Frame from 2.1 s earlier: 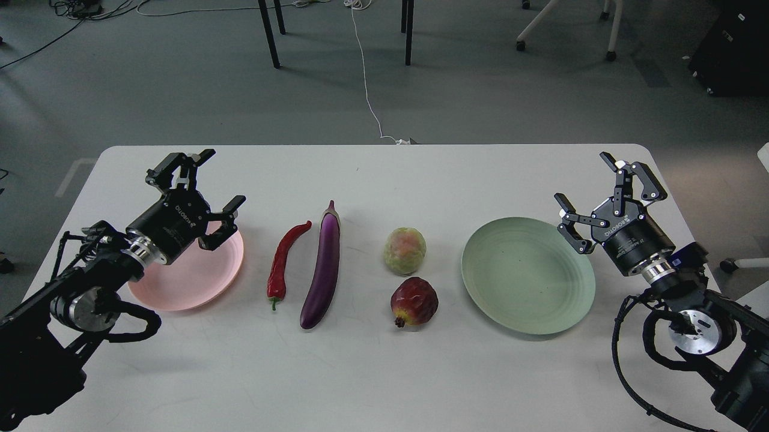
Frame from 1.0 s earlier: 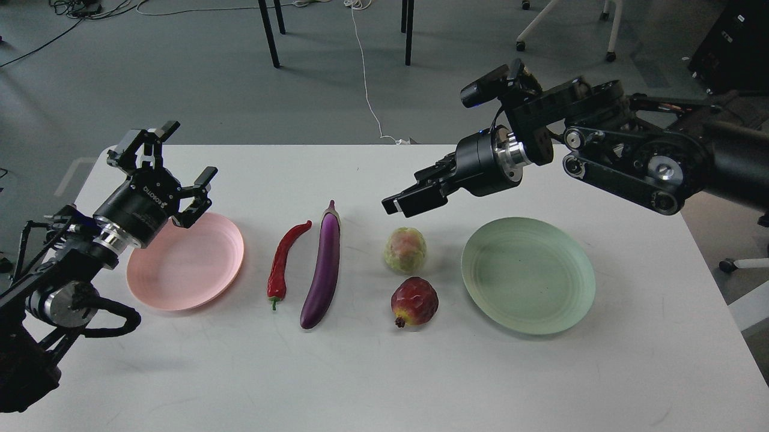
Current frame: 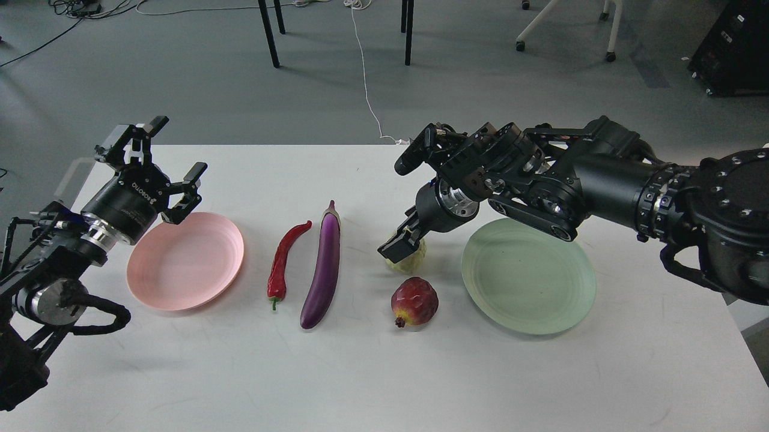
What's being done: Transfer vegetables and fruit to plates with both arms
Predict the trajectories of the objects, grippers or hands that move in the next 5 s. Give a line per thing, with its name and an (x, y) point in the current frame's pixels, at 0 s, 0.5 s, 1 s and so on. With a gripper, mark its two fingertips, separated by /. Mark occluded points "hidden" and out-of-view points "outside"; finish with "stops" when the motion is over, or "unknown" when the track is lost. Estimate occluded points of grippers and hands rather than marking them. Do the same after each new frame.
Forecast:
green-pink peach: (405, 251) (405, 250) (406, 245) (404, 235) (408, 223) (466, 205) (555, 235) (548, 250) stops
robot's left gripper: (165, 120)/(204, 162) (164, 120)/(203, 163) (159, 124)/(198, 166) (159, 125)/(198, 167) (159, 124)/(198, 166) (158, 122)/(197, 164) (163, 119)/(202, 162) (155, 118)/(194, 161) (146, 121)/(184, 165) (137, 122)/(176, 166) (132, 121)/(172, 165)
robot's right gripper: (385, 251)/(411, 217) (398, 258)/(424, 226) (411, 260)/(430, 236) (410, 255)/(429, 231) (405, 238)/(424, 214) (480, 220)/(500, 197) (564, 250)/(587, 229) (535, 246)/(558, 224) (415, 283)/(437, 248) (401, 299)/(425, 268) (395, 308)/(414, 284)

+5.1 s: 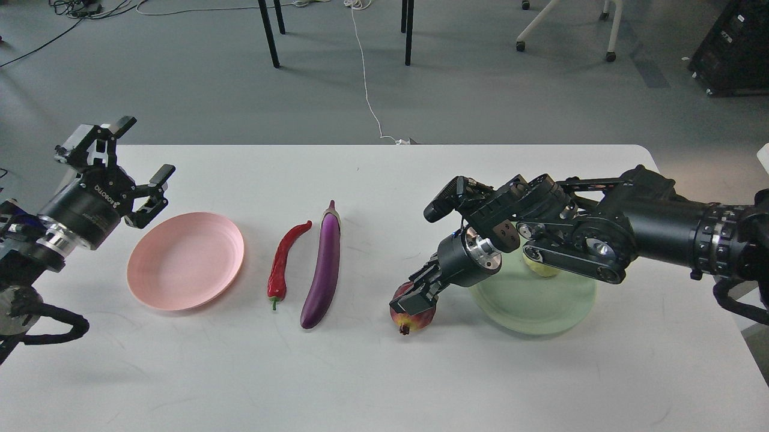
dark red pomegranate: (412, 307) (464, 269) (516, 266) (501, 260) (499, 269) (500, 280) (487, 275) stops
red chili pepper: (284, 262) (284, 262) (284, 262) (284, 262) (284, 262) (284, 262) (284, 262) (279, 259) (252, 244) (205, 227) (186, 241)
robot's left gripper: (132, 120)/(172, 165) (131, 119)/(171, 163) (137, 119)/(178, 163) (134, 118)/(174, 162) (231, 147)/(237, 185) (337, 229)/(305, 209) (311, 242)/(280, 222) (297, 245)/(291, 241) (285, 224)/(281, 222) (203, 218)/(199, 216) (174, 227)/(160, 221)
robot's right gripper: (397, 307)/(415, 284) (438, 243)/(457, 219) (518, 273)/(538, 251) (490, 175)/(520, 169) (581, 83)/(552, 131) (623, 101)/(585, 145) (634, 102)/(595, 147) (634, 103)/(595, 148) (634, 105)/(595, 149) (632, 108)/(593, 152) (629, 110)/(591, 154)

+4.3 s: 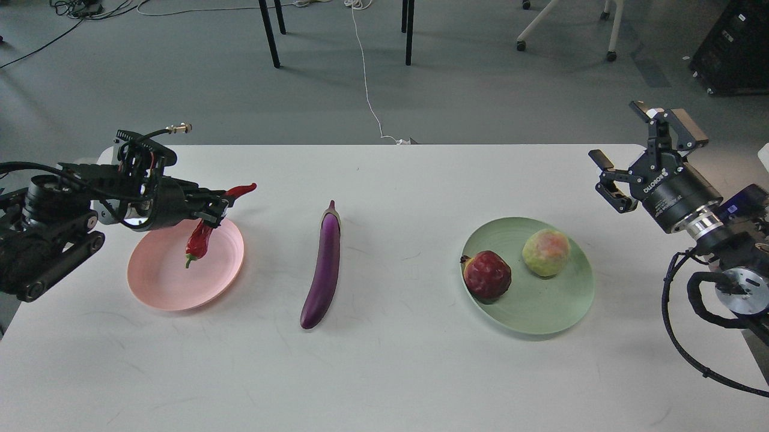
red chili pepper: (211, 222) (192, 236) (173, 251) (167, 256) stops
purple eggplant: (323, 268) (323, 268) (323, 268) (323, 268) (323, 268) (323, 268) (291, 240) (210, 247) (191, 267) stops
robot's left gripper: (230, 202)/(227, 201) (173, 227)/(165, 224) (257, 204)/(229, 186) (345, 241)/(315, 224) (347, 258)/(316, 242) (346, 267)/(317, 254) (313, 248)/(310, 247) (213, 240)/(209, 239) (194, 256)/(182, 252) (246, 176)/(215, 180) (230, 109)/(251, 149)
robot's right gripper: (633, 105)/(594, 149) (629, 111)/(590, 155) (629, 111)/(591, 156) (636, 121)/(598, 165) (636, 122)/(597, 166) (636, 122)/(597, 166) (636, 124)/(597, 168) (631, 125)/(593, 168) (631, 123)/(592, 166) (637, 116)/(596, 160) (626, 128)/(586, 171)

